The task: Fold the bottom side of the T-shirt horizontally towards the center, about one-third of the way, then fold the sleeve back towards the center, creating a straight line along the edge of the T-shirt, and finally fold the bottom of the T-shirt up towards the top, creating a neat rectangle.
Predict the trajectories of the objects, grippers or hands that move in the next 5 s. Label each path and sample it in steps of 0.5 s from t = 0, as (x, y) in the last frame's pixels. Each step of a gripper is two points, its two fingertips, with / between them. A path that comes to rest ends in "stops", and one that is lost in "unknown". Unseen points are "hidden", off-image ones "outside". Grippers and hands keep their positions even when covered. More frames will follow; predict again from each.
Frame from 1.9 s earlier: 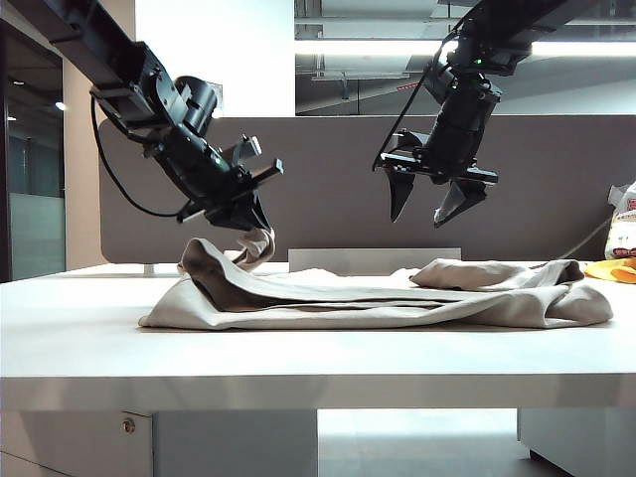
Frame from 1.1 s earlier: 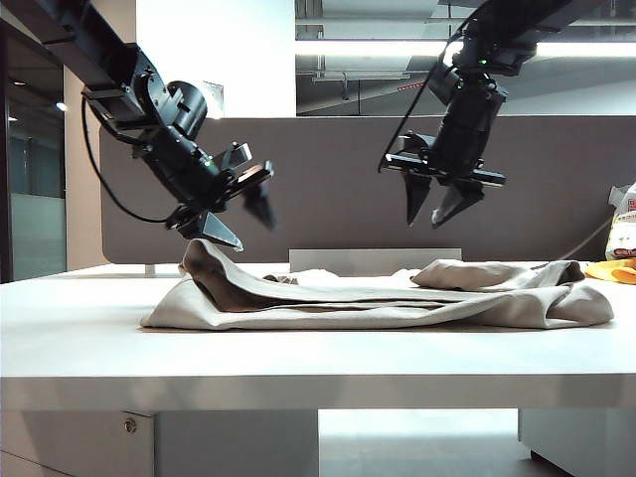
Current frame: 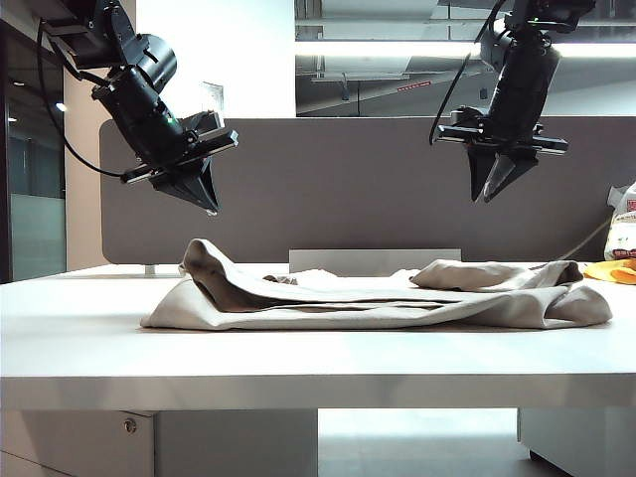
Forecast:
robot's left gripper: (215, 210)/(218, 209) (213, 200)/(215, 199) (208, 177)/(209, 176) (201, 159)/(202, 159) (200, 151)/(201, 150) (207, 107)/(208, 107) (203, 57)/(204, 56) (205, 160)/(206, 159) (203, 171)/(204, 170) (181, 240)/(198, 235) (157, 275)/(194, 267)
robot's right gripper: (473, 201)/(484, 202) (477, 185)/(488, 186) (483, 158)/(494, 159) (508, 135)/(516, 135) (523, 117)/(532, 118) (527, 80)/(536, 81) outside (572, 53)/(581, 54) (583, 163)/(588, 164) (602, 234)/(624, 240) (589, 266)/(624, 276)

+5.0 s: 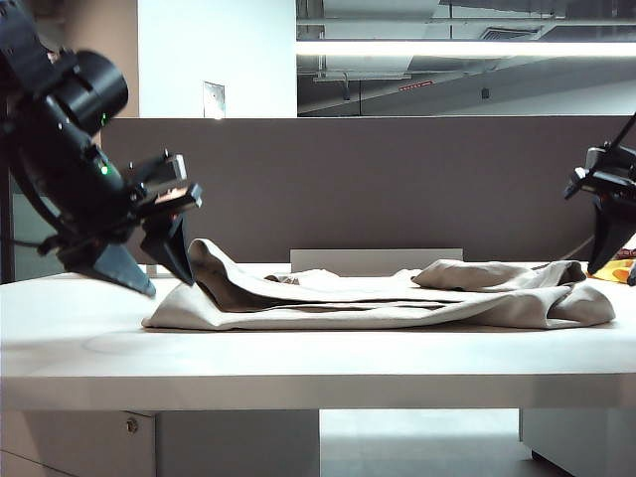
beige T-shirt: (375, 295) (376, 295) (378, 295) (378, 295) (379, 292) (382, 285) (384, 272) (386, 257) (385, 252) (388, 259) (390, 261)
robot's left gripper: (156, 287)/(194, 278) (165, 320)/(202, 307) (173, 321)/(207, 308) (188, 312)/(195, 310) (195, 302)/(197, 301) (212, 255)/(214, 254) (214, 217)/(216, 217) (227, 207)/(229, 207) (219, 201)/(221, 201) (228, 220)/(230, 220) (234, 211)/(235, 211)
robot's right gripper: (588, 270)/(626, 281) (585, 293)/(621, 304) (577, 301)/(614, 313) (589, 307)/(593, 309) (586, 302)/(589, 303) (563, 250)/(565, 251) (552, 215)/(555, 216) (549, 195)/(551, 196) (534, 196)/(536, 197) (528, 212)/(530, 213) (525, 212)/(527, 212)

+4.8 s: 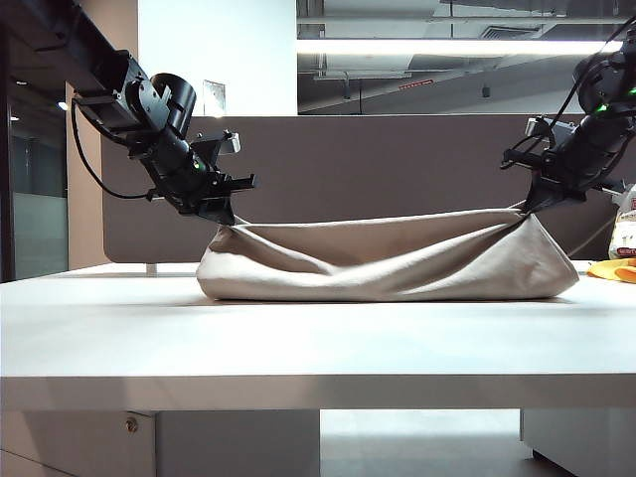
beige T-shirt: (390, 260) (390, 262) (389, 267) (388, 278) stops
robot's left gripper: (230, 221)/(232, 221) (236, 210)/(238, 210) (235, 224)/(240, 224) (214, 219)/(258, 220) (225, 192)/(225, 192) (219, 162)/(220, 162) (205, 90)/(206, 89) (179, 18)/(180, 18) outside (62, 40)/(64, 40) outside
robot's right gripper: (525, 210)/(527, 211) (524, 214)/(526, 214) (509, 215)/(534, 221) (506, 214)/(537, 222) (525, 216)/(526, 216) (532, 163)/(533, 163) (549, 124)/(551, 125) (575, 110)/(577, 111) (625, 133)/(626, 133) (606, 140)/(608, 141) outside

